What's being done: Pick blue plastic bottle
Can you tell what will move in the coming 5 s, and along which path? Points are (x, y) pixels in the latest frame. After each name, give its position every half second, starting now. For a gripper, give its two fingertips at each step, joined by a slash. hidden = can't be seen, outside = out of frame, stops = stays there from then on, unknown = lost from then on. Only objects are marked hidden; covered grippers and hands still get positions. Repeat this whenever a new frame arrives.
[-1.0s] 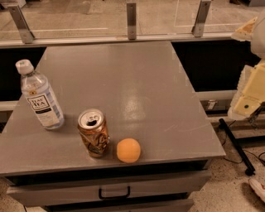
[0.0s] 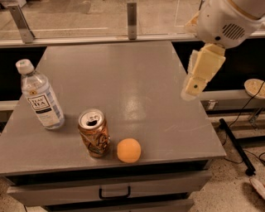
clear plastic tea bottle: (41, 98) (41, 98) (41, 98) (41, 98) (41, 98) (41, 98) (41, 98) (41, 97) (41, 96) (36, 92) (27, 77)
robot gripper: (188, 99)/(184, 93) (136, 98)/(134, 92) (94, 101)/(92, 95) (80, 103)/(78, 96) (66, 104)/(64, 98) (51, 108)/(50, 99) (35, 113)/(36, 101) (33, 107)/(35, 98) (31, 98)/(34, 92) (27, 94)/(30, 88) (18, 81)/(22, 75)

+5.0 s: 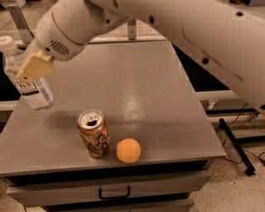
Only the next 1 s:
clear plastic tea bottle: (27, 77) (25, 55) (36, 51)
robot gripper: (18, 81)/(22, 75) (15, 57)/(18, 52) (26, 54)/(29, 48)

